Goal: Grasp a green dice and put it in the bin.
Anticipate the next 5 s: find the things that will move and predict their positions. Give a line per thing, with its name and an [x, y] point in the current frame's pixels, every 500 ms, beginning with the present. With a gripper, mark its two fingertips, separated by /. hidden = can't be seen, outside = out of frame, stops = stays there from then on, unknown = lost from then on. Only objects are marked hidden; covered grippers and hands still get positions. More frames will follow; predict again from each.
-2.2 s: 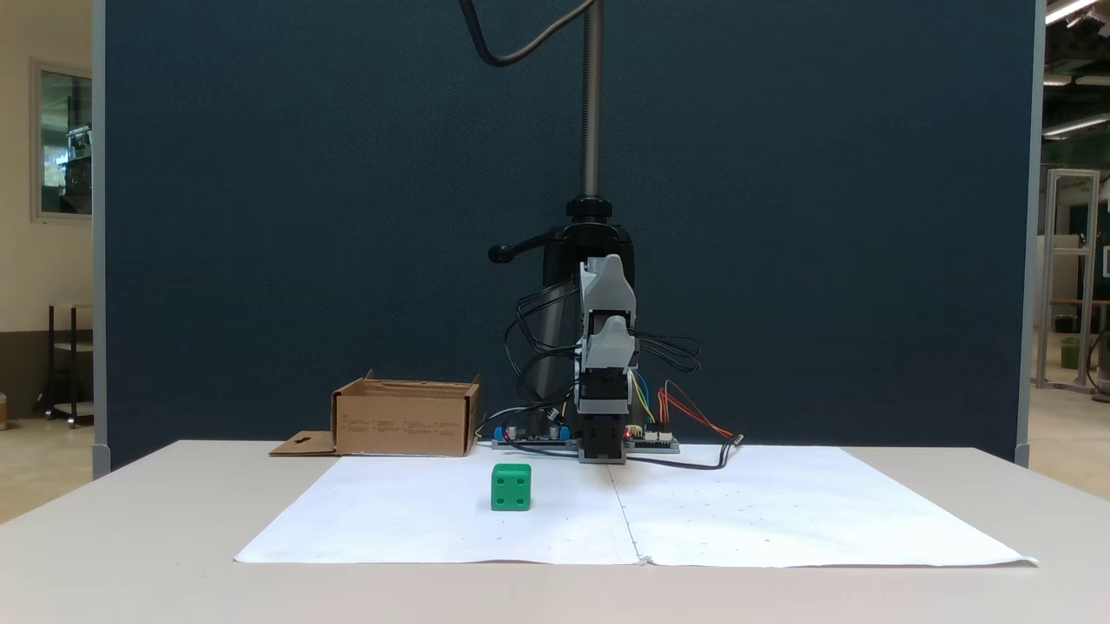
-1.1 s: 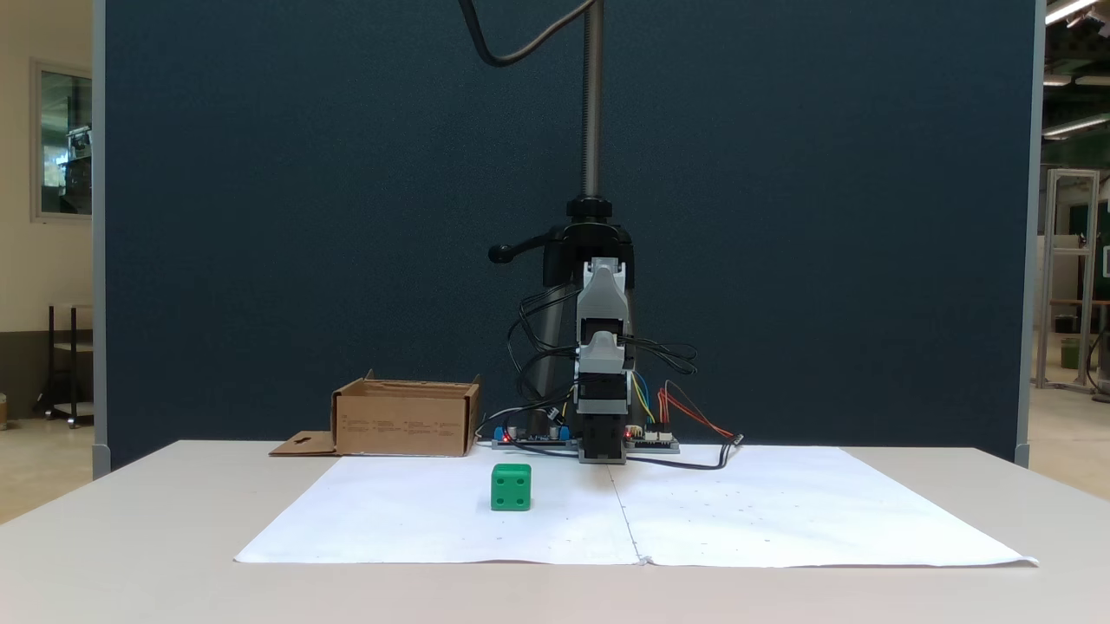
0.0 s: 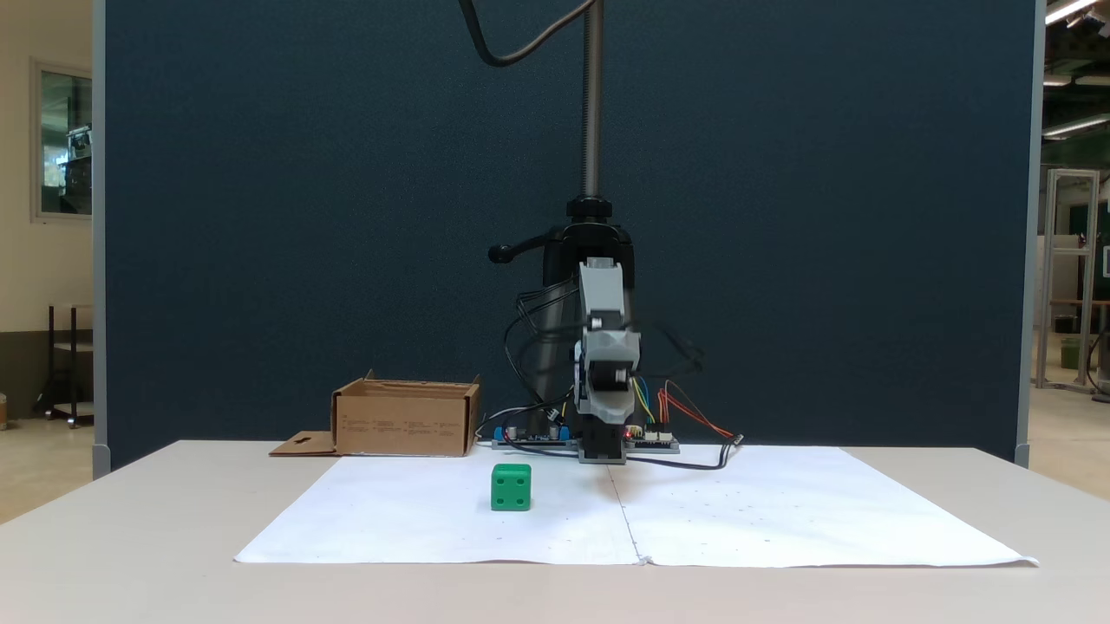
gripper: [625, 296]/[626, 353] [635, 253]/[633, 309] [628, 317]/[623, 349] [613, 346]/[609, 366] [591, 358]/[588, 375] [562, 354]/[566, 372] [499, 378]/[510, 391] [484, 388]/[493, 398] [483, 393]/[492, 403] [487, 431]/[495, 432] [482, 454]/[491, 452]

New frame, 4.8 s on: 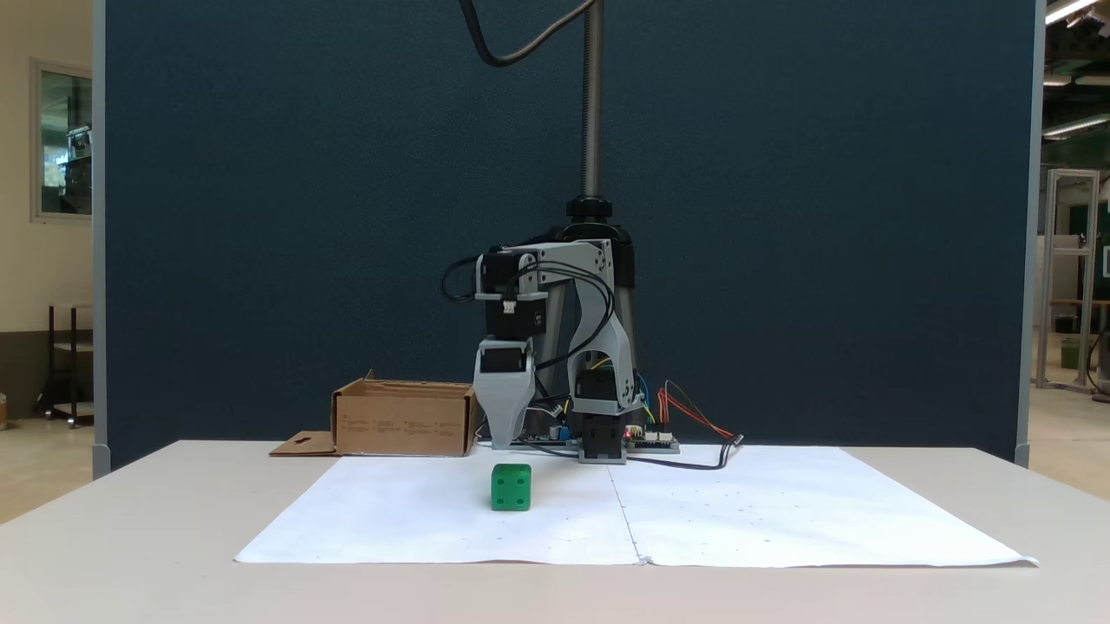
green dice: [510, 487] [510, 487] [510, 487] [510, 487] [510, 487] [511, 484] [514, 471] [521, 409] [490, 366] [432, 357] [397, 352]
gripper: [486, 449]/[495, 447] [486, 469]/[495, 465] [488, 494]/[496, 490] [486, 498]/[495, 495] [487, 504]/[496, 500] [486, 515]/[494, 510] [484, 515]/[489, 513] [480, 384]/[490, 393] [439, 362]/[456, 370] [353, 336]/[375, 345] [343, 345]/[371, 358]

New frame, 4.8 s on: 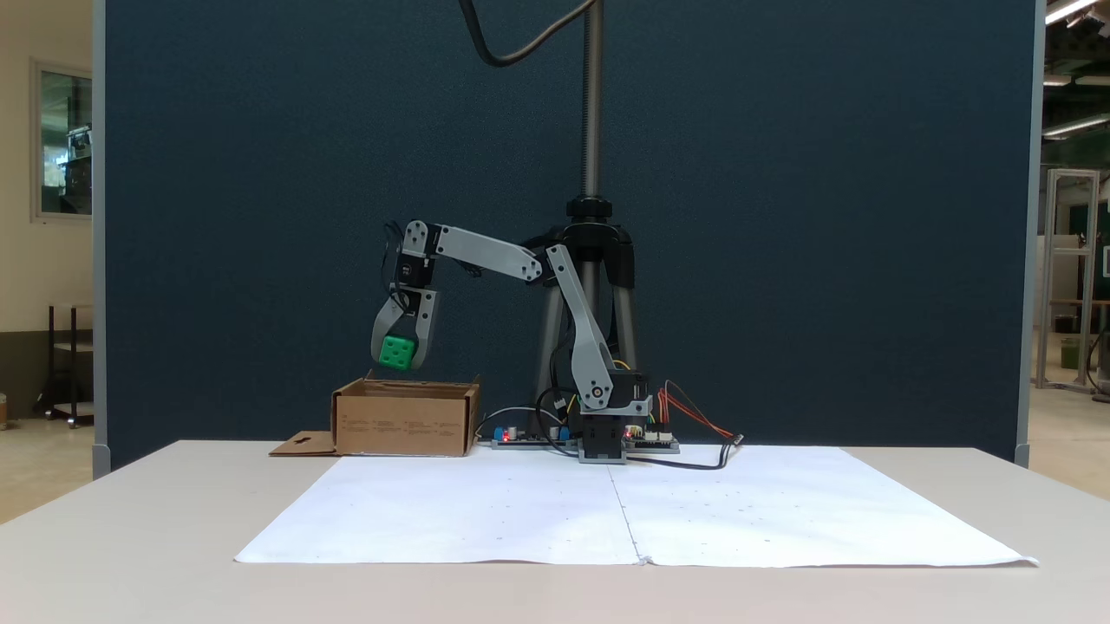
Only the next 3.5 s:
gripper: [352, 351]/[373, 360] [325, 333]/[366, 353] [380, 246]/[416, 292] [539, 275]/[551, 326] [580, 406]/[587, 443] [628, 406]/[626, 453] [633, 353]/[633, 409] [620, 308]/[622, 365]

